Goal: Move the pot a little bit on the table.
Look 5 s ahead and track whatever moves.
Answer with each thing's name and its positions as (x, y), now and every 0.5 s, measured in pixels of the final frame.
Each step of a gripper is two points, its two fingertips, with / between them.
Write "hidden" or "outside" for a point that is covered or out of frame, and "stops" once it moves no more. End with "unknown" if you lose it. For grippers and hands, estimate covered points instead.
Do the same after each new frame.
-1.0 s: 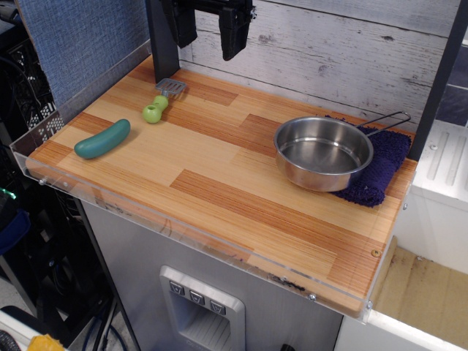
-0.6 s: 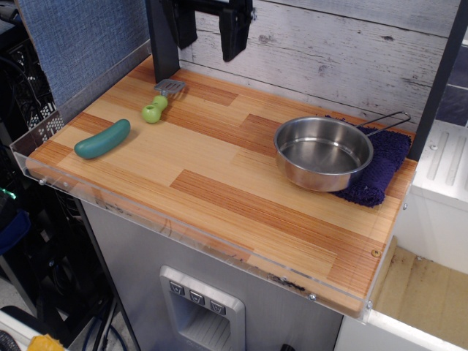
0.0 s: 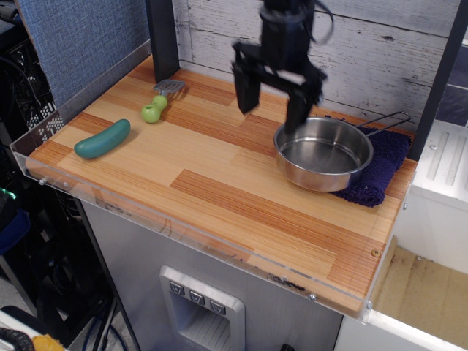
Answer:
silver pot with wire handle: (325, 153) (324, 153) (328, 159) (320, 145) (312, 119) (230, 133) (208, 136) (204, 137) (197, 139) (198, 145) (200, 147)
black robot gripper: (246, 113)/(291, 134) (261, 143)/(297, 161) (272, 154)/(285, 160) (268, 135)/(278, 142) (256, 111)/(266, 118) (179, 123)/(189, 129) (162, 124)/(172, 129) (160, 128)/(170, 133) (156, 132)/(165, 137) (153, 124)/(176, 139) (145, 86)/(181, 106)

